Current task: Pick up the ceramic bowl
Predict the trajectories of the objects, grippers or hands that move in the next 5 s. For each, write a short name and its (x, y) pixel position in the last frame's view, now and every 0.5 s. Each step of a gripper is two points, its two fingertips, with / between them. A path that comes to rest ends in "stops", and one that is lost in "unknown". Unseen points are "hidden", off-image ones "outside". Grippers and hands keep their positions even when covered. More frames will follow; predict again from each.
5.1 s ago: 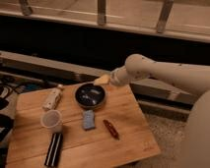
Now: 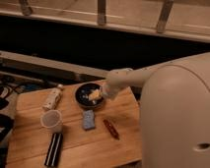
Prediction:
black ceramic bowl: (90, 96) (90, 96) (90, 96) (90, 96) (90, 96) (90, 96) (90, 96) (90, 98) (91, 103) stops
blue sponge: (89, 120) (89, 120) (89, 120) (89, 120) (89, 120) (89, 120) (89, 120) (89, 122) (89, 127) stops
robot's right gripper: (90, 99)/(110, 99) (95, 93)/(113, 93) (93, 97)/(112, 96) (93, 97)/(112, 97) (95, 95)/(112, 97) (92, 97)/(108, 98) (98, 98)/(107, 99) (104, 95)/(105, 95) (104, 92)/(105, 92) (101, 90)/(109, 91) (97, 92)/(116, 92)

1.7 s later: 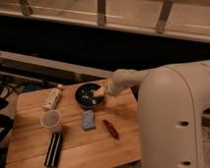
black ceramic bowl: (90, 96) (90, 96) (90, 96) (89, 96) (90, 100) (92, 104) stops
blue sponge: (89, 120) (89, 120) (89, 120) (89, 120) (89, 124) (89, 128) stops
robot's right gripper: (94, 96)/(113, 96) (96, 95)/(113, 97) (92, 97)/(106, 99) (100, 98)/(105, 98) (104, 94)/(105, 94) (105, 91)/(106, 91) (99, 90)/(112, 90) (97, 93)/(116, 94) (97, 96)/(115, 97) (97, 98)/(113, 101) (92, 100)/(108, 104)

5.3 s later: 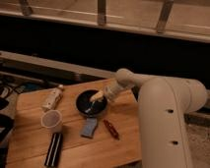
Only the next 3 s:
black ceramic bowl: (92, 104) (90, 104) (89, 104) (88, 101) (88, 97) (88, 96) (88, 95)
robot's right gripper: (91, 102)/(107, 105) (94, 103)/(104, 105) (100, 101)/(101, 102) (100, 97)/(101, 98) (102, 95)/(103, 95) stops

